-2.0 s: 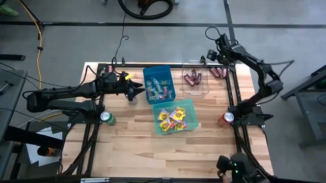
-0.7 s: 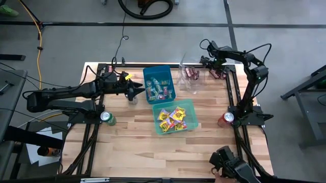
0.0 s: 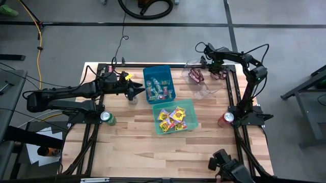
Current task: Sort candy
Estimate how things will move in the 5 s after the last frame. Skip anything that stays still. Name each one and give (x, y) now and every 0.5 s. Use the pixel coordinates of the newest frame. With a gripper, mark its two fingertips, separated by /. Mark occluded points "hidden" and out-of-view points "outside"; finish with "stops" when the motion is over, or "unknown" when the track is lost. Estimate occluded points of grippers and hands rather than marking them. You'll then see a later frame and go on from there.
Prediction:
clear plastic container: (201, 79) (198, 79) (198, 79) (198, 79) (194, 79) stops
brown candy bar: (214, 75) (214, 72) (217, 72) (214, 75) (210, 72) (197, 64) (188, 72) (187, 82) (186, 88) stops
brown candy bar: (219, 75) (221, 73) (222, 76) (221, 84) hidden (220, 73) hidden (220, 73) stops
brown candy bar: (223, 75) (224, 74) (225, 76) (224, 84) hidden (224, 74) hidden (224, 74) stops
robot's left gripper: (142, 86)/(145, 89) (142, 86)/(145, 89) (142, 86)/(145, 89) (142, 86)/(145, 89) (142, 86)/(145, 89) (142, 84)/(145, 87) (142, 84)/(145, 87) (142, 84)/(145, 87) (142, 84)/(145, 87) (143, 81)/(145, 84) (138, 65)/(142, 66)
robot's right gripper: (213, 73)/(213, 73) (211, 69)/(211, 69) (220, 74)/(220, 74) (219, 87)/(219, 87) (214, 85)/(214, 85) (197, 64)/(197, 64) (191, 68)/(191, 68) (188, 82)/(188, 82) (188, 82)/(190, 81) (182, 70)/(186, 66) (178, 76)/(181, 70)

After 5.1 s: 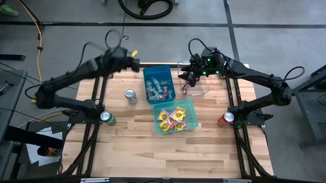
brown candy bar: (111, 72) (111, 72) (111, 72) (111, 72) (111, 72) (114, 74) (117, 77) (119, 78) (119, 79) (120, 77) (130, 76)
robot's left gripper: (133, 59)/(139, 60) (113, 62)/(119, 63) (109, 70)/(115, 70) (108, 71)/(113, 71) (110, 77)/(113, 77) (117, 80)/(117, 80) (119, 71)/(119, 71) (119, 77)/(120, 76) (116, 78)/(120, 76) (117, 83)/(120, 80) (122, 56)/(122, 56)
robot's right gripper: (178, 76)/(181, 70) (182, 83)/(185, 78) (184, 90)/(186, 84) (183, 90)/(186, 83) (183, 90)/(186, 84) (183, 96)/(185, 89) (182, 93)/(185, 86) (181, 92)/(184, 85) (182, 91)/(184, 84) stops

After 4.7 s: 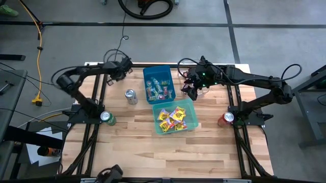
brown candy bar: (121, 76) (135, 75) (147, 75) (153, 79) (159, 83) (168, 84) (181, 84) (193, 84) stops
robot's left gripper: (119, 78)/(120, 78) (128, 54)/(128, 54) (150, 81)/(150, 82) (161, 89)/(161, 89) (162, 89)/(162, 90) (152, 82)/(152, 87) (136, 74)/(139, 79) (137, 75)/(139, 79) (135, 72)/(138, 77) stops
robot's right gripper: (182, 90)/(184, 83) (178, 87)/(181, 80) (169, 84)/(171, 77) (160, 88)/(161, 80) (160, 86)/(161, 84) (173, 79)/(173, 79) (194, 78)/(194, 78) (194, 82)/(197, 81) (191, 72)/(197, 70) (216, 62)/(224, 64) (218, 68)/(226, 69)

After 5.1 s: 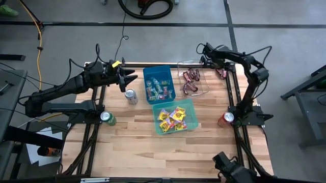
brown candy bar: (220, 73) (221, 74) (221, 75) hidden (216, 83) (217, 87) (217, 89) (215, 88) stops
brown candy bar: (224, 74) (224, 75) (224, 76) hidden (220, 81) (220, 87) (221, 87) (221, 86) (221, 85) (221, 85) (219, 83)
robot's right gripper: (218, 68)/(226, 69) (220, 72)/(226, 73) (222, 75)/(224, 75) (223, 65)/(224, 65) (218, 74)/(218, 74) (216, 86)/(218, 86) (218, 84)/(222, 84) (217, 82)/(221, 83) (207, 79)/(210, 80) (216, 82)/(219, 83) (218, 85)/(219, 85)

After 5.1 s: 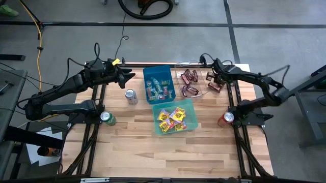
brown candy bar: (219, 83) (210, 78) (209, 78) (208, 77) (209, 72) (201, 71) (194, 74) (190, 83) (187, 90) stops
robot's left gripper: (132, 71)/(135, 74) (132, 70)/(135, 73) (132, 70)/(135, 73) (132, 71)/(135, 73) (132, 70)/(135, 73) (134, 64)/(136, 68) (143, 65)/(144, 69) stops
robot's right gripper: (217, 82)/(218, 82) (217, 77)/(218, 77) (211, 77)/(216, 80) (209, 77)/(212, 80) (213, 73)/(213, 73) (203, 68)/(203, 68) (195, 71)/(195, 71) (192, 81)/(192, 81) (191, 88)/(194, 85) (205, 67)/(212, 67) (215, 78)/(220, 82)

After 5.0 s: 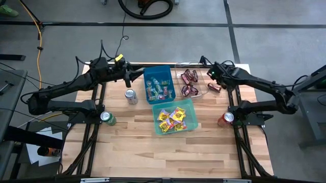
brown candy bar: (214, 87) (214, 87) (214, 87) (215, 86) (197, 71) (193, 75) (189, 79) (190, 80) (192, 81) stops
robot's left gripper: (143, 67)/(144, 71) (142, 73)/(144, 77) (141, 75)/(142, 79) (140, 72)/(141, 76) (141, 65)/(142, 69) (143, 69)/(143, 72) (143, 65)/(143, 69) (143, 65)/(143, 69) (147, 87)/(147, 88) (133, 87)/(133, 87) (126, 93)/(126, 93)
robot's right gripper: (215, 78)/(220, 82) (215, 85)/(218, 91) (214, 88)/(217, 94) (218, 87)/(218, 88) (201, 66)/(201, 66) (197, 73)/(197, 73) (191, 75)/(192, 75) (186, 75)/(190, 71) (185, 83)/(185, 81) (182, 87)/(182, 87) (183, 90)/(183, 90)

